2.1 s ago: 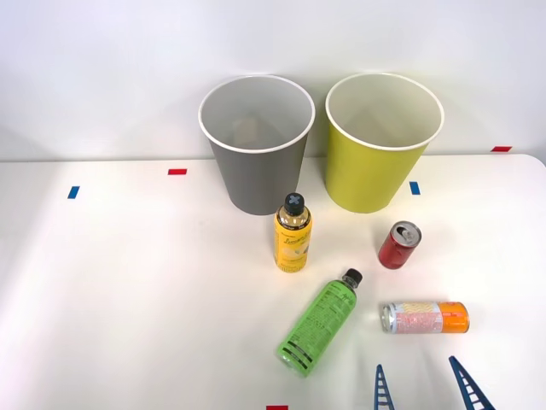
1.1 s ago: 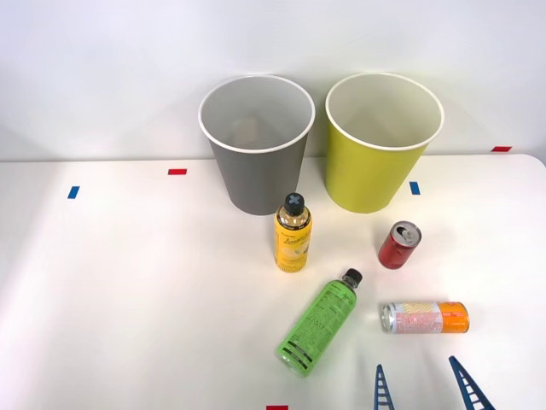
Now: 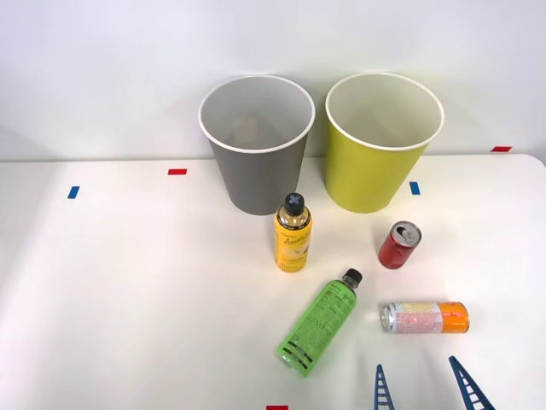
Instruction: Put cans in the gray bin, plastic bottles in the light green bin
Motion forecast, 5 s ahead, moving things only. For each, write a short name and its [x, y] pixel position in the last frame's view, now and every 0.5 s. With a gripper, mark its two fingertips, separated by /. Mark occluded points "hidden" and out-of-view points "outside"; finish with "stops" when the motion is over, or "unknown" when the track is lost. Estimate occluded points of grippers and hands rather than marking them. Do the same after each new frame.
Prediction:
robot's right gripper: [382, 369]/[450, 361] [382, 369]/[450, 361] [382, 369]/[450, 361] [382, 369]/[450, 361] [381, 372]/[448, 365] [381, 355]/[449, 344] [397, 333]/[460, 317] [403, 322]/[460, 287] [420, 336]/[453, 280] [445, 356]/[455, 290] [435, 355]/[430, 289]

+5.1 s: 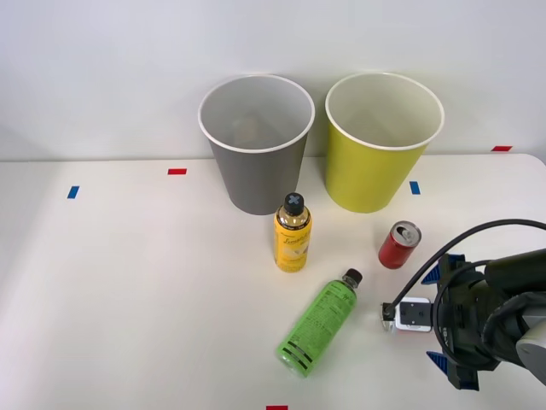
pink and orange can: [426, 318] [426, 318] [426, 318] [426, 318] [425, 318] [419, 311] [396, 286] [387, 245] [377, 205] [357, 158] [316, 107]
robot's right gripper: [430, 350]/[425, 286] [420, 352]/[414, 289] [410, 345]/[407, 286] [411, 347]/[408, 289] [402, 335]/[401, 300] [397, 308]/[397, 307] [372, 281]/[372, 280] [360, 247]/[360, 246] [371, 194]/[372, 194] [351, 135]/[351, 135] [310, 77]/[310, 77]

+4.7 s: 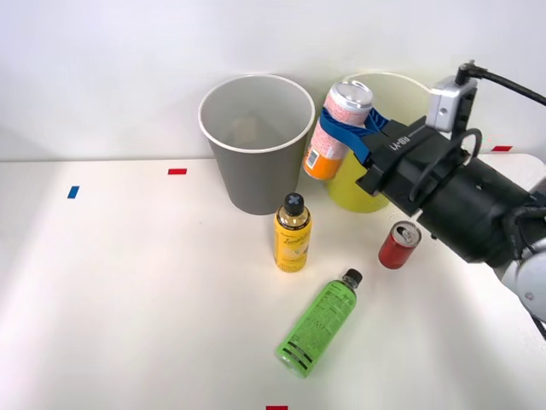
pink and orange can: [338, 130] [297, 90] [255, 81] [249, 83] hidden hidden hidden hidden hidden hidden hidden
robot's right gripper: [333, 109]/[334, 108] [291, 67]/[292, 67] [249, 61]/[250, 61] [239, 62]/[247, 59] [229, 77]/[269, 58] [236, 79]/[276, 57] [288, 122]/[331, 100] [357, 184]/[404, 169] [402, 236]/[454, 222] [414, 278]/[469, 270] [419, 284]/[475, 276]

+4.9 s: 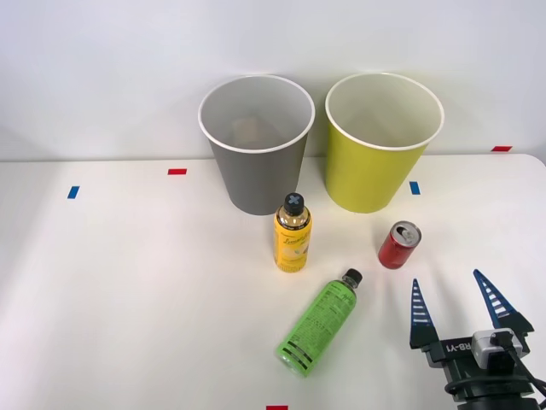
robot's right gripper: [419, 283]/[474, 275] [424, 291]/[480, 282] [417, 288]/[467, 285] [401, 302]/[445, 296] [394, 335]/[442, 325] [412, 367]/[466, 363] [417, 371]/[473, 370] stops

